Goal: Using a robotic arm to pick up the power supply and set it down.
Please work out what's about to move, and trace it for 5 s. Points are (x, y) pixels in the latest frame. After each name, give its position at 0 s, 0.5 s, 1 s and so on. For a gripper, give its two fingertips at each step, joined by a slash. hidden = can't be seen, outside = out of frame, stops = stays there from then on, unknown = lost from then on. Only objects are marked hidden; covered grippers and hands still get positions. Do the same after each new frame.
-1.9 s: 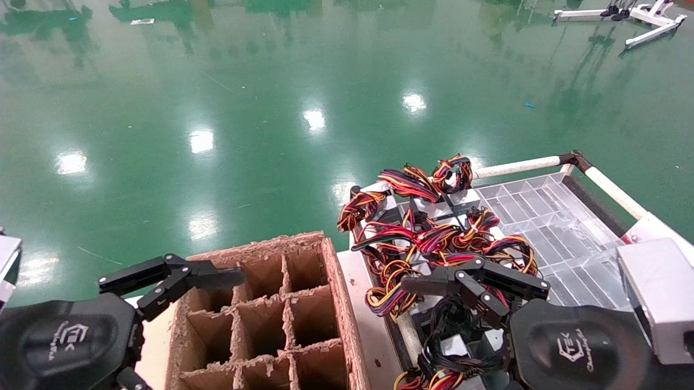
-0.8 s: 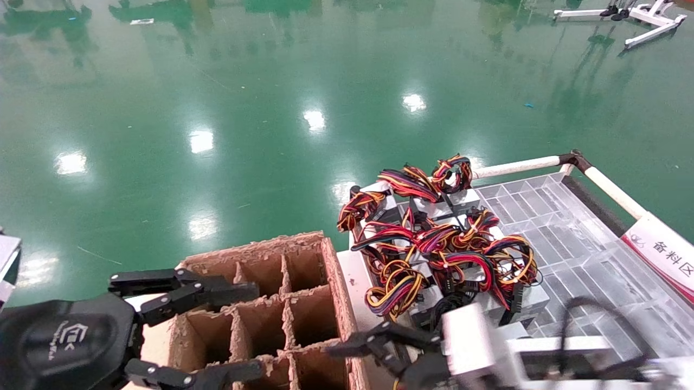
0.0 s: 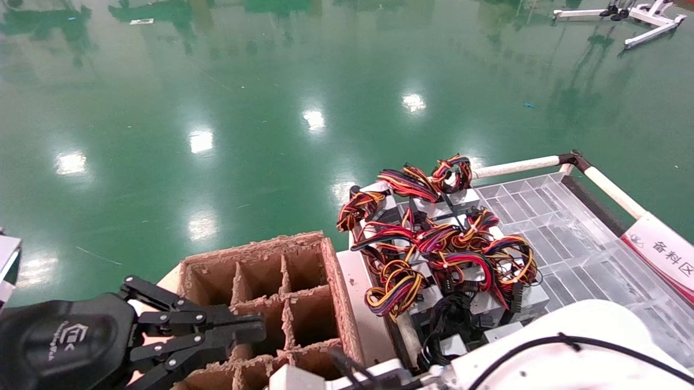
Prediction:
grey power supply with coloured cables: hidden hidden hidden hidden hidden hidden hidden (293, 347) (396, 304) (500, 274) (566, 251)
robot's left gripper: (264, 330)/(264, 315) (265, 325)/(265, 320) (265, 325)/(265, 320) (265, 328)/(265, 317) (262, 345)/(262, 303) (252, 373)/(254, 284) outside/(246, 274) stops
robot's right gripper: outside outside outside outside outside outside outside (301, 327)/(302, 322) (420, 228)/(420, 223) (548, 191)/(549, 187) (611, 204)/(612, 201)

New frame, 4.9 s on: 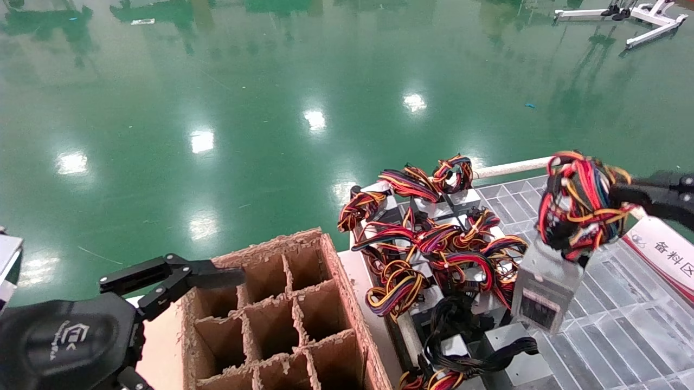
grey power supply with coloured cables: (564, 247) (575, 265) (586, 276) (609, 284) (599, 302) (588, 320) (578, 338) (565, 334) (568, 330) (574, 337) (589, 341)
robot's right gripper: (604, 198)/(605, 195) (630, 223)/(631, 220) (656, 223)/(657, 220) (667, 221)/(668, 218) (629, 255)/(629, 252) (604, 287)/(605, 284) (616, 301)/(616, 298) (597, 300)/(598, 298) (610, 286)/(611, 285) (626, 304)/(628, 303) (668, 332)/(669, 332)

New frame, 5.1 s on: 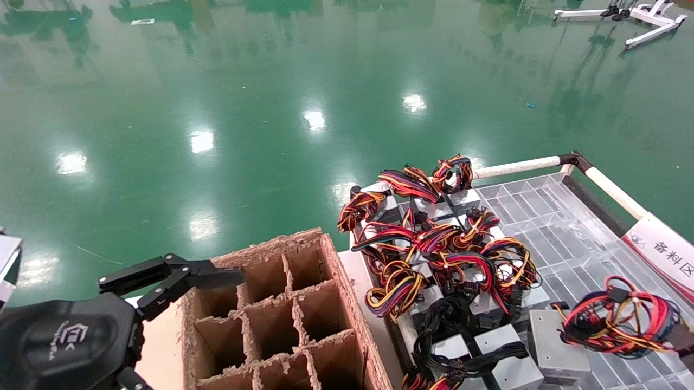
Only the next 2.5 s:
grey power supply with coloured cables: (593, 342) (618, 363) (614, 361) (553, 350) stops
robot's right gripper: (677, 339)/(678, 338) outside outside outside (673, 341)/(688, 324) (600, 336)/(606, 295)

